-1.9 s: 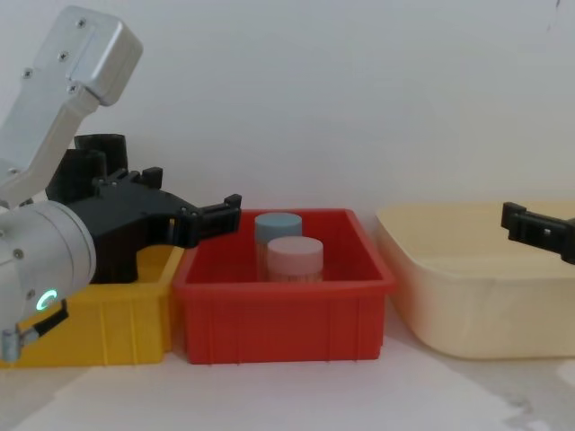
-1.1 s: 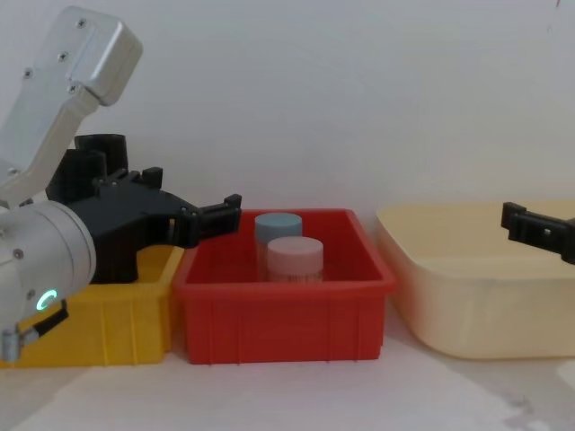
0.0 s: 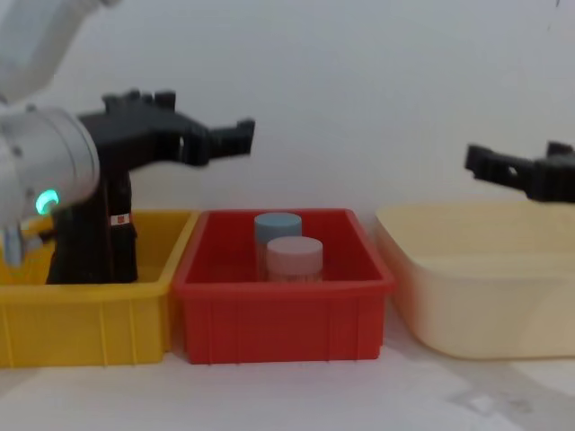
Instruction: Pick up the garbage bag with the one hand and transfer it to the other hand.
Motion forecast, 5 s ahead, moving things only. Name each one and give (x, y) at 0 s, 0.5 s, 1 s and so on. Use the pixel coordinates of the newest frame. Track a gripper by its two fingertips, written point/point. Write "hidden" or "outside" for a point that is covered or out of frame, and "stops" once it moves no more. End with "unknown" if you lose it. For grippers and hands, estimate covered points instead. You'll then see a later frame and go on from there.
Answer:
left gripper: (248, 137)/(167, 103) (150, 17)/(76, 2) outside (39, 27)/(0, 16) (58, 78)/(0, 65) (82, 133)/(19, 115) (102, 162)/(37, 144) (122, 169)/(57, 154) (134, 171)/(69, 158) (138, 171)/(73, 158) (139, 171)/(75, 158)
right gripper: (471, 160)/(552, 153) (353, 66)/(398, 74) (269, 43)/(290, 52) (257, 80)/(277, 85) (259, 112)/(279, 114) (265, 128)/(285, 130) (265, 137)/(284, 138) (257, 145)/(277, 145) (252, 172)/(274, 171) (256, 214)/(278, 207) (265, 247)/(287, 237)

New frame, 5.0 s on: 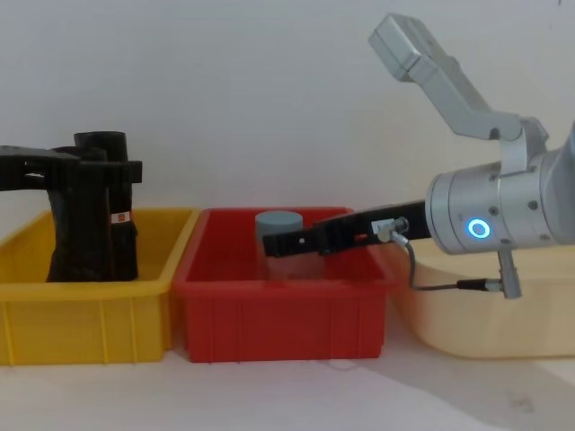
black garbage bag roll: (81, 238) (81, 238) (81, 238) (85, 237) (87, 237) (90, 221) (121, 126) (197, 37) (289, 18) (362, 34) (386, 42)
pink-lidded toothpick jar: (296, 283) (296, 283) (296, 283) (292, 282) (291, 282) (291, 260) (310, 166) (394, 68) (509, 62) (566, 213) (573, 255)
left gripper: (139, 171)/(75, 158) (139, 171)/(75, 158) (139, 171)/(75, 158) (131, 171)/(93, 161) (122, 171)/(106, 164) (125, 153)/(113, 148) (154, 54)/(140, 52) (224, 6)/(209, 6) (313, 0)/(297, 0) (383, 0)/(367, 0) (409, 0)/(393, 0)
right gripper: (265, 247)/(287, 237) (262, 254)/(284, 243) (259, 256)/(281, 245) (264, 254)/(276, 246) (266, 253)/(274, 247) (267, 230)/(275, 225) (288, 129)/(297, 126) (374, 27)/(381, 29) (486, 24)/(493, 24) (555, 57)/(563, 59) (571, 69)/(573, 72)

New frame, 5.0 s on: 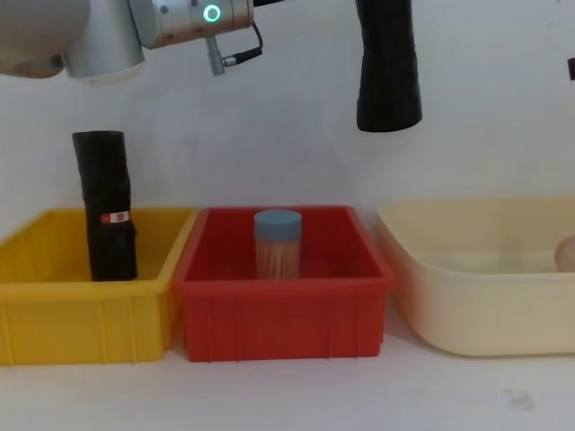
black garbage bag roll: (386, 42) (389, 44) (390, 45) (390, 45) (390, 45) (386, 46) (378, 48) (373, 49) (392, 47) (461, 54) (534, 212)
pink-lidded toothpick jar: (573, 255) (563, 254) (571, 254) (566, 254) (571, 254) (568, 254) (569, 254) (570, 254) (570, 254) (570, 254) (572, 268)
left gripper: (409, 0)/(393, 0) (412, 0)/(396, 0) (413, 0)/(397, 0) (413, 0)/(397, 0) (413, 0)/(397, 0) (413, 0)/(397, 0) (413, 0)/(397, 0) (415, 0)/(388, 0) (419, 0)/(374, 0) stops
right gripper: (571, 69)/(573, 72) (515, 56)/(534, 58) (441, 86)/(458, 87) (383, 93)/(402, 93) (358, 69)/(377, 72) (346, 67)/(364, 70) (345, 65)/(358, 67) (345, 64)/(354, 66) (365, 61)/(374, 63) (432, 58)/(445, 60) (526, 64)/(544, 67)

